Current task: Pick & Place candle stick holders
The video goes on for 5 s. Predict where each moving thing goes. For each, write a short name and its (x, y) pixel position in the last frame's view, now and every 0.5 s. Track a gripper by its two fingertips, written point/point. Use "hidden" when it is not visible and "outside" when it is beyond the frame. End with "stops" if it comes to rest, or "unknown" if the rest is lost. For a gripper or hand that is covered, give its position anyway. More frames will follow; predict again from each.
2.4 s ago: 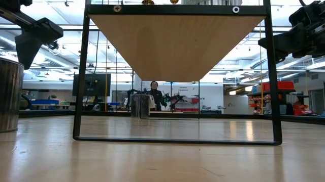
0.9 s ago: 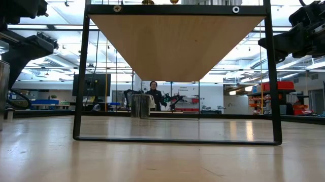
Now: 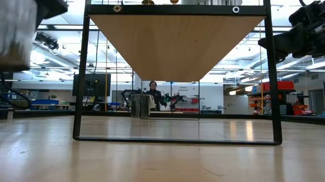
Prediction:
shiny metal cylindrical holder: (10, 32) (48, 18) (86, 4) (119, 2) (133, 1) (137, 1) (140, 1) stops
robot's left gripper: (39, 34)/outside (75, 12)/outside outside outside (138, 4)/outside (145, 8)/outside (146, 7)/outside (147, 6)/outside (150, 4)/outside stops

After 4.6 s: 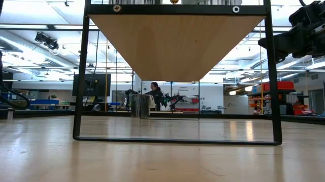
robot's left gripper: (148, 2)/outside (151, 4)/outside (153, 4)/outside (152, 1)/outside outside outside outside outside (105, 0)/outside (116, 0)/outside outside

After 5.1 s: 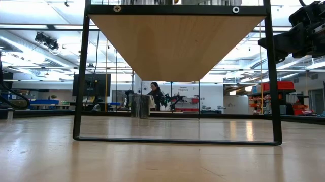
robot's left gripper: outside outside outside (103, 2)/(103, 1) (93, 27)/(93, 27) (98, 44)/(98, 44) (100, 63)/(100, 63) (97, 62)/(97, 62) (92, 58)/(91, 58) (88, 56)/(87, 56) (84, 59)/(83, 58)

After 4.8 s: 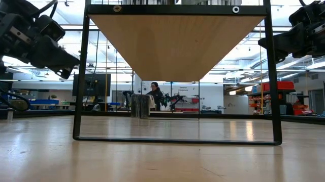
robot's left gripper: (85, 58)/(84, 58) (84, 55)/(84, 55) (84, 44)/(83, 43) (84, 41)/(83, 40) (84, 37)/(83, 36) (84, 36)/(84, 35) (84, 35)/(84, 35) (84, 35)/(84, 35) (84, 35)/(84, 35) (84, 33)/(84, 32) (95, 20)/(93, 14)

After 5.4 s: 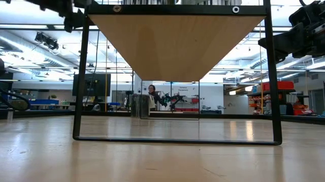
robot's left gripper: (106, 23)/(108, 10) (121, 26)/(128, 15) (124, 35)/(131, 27) (123, 40)/(131, 34) (130, 58)/(138, 51) (136, 71)/(143, 65) (135, 83)/(140, 79) (137, 88)/(143, 84) (139, 91)/(145, 87) (141, 96)/(148, 92) (140, 96)/(147, 93)

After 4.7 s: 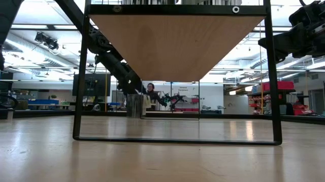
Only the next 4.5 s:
metal cylindrical holder with tag: (137, 106) (136, 106) (135, 106) (134, 106) (133, 106) (132, 106) (132, 106) (125, 95) (119, 82) (115, 73)
robot's left gripper: (141, 96)/(148, 92) (142, 94)/(150, 90) (136, 95)/(145, 93) (133, 97)/(142, 95) (132, 97)/(142, 96) (132, 98)/(141, 96) (132, 98)/(141, 96) (126, 90)/(136, 88) (120, 74)/(130, 72) (117, 60)/(126, 55)

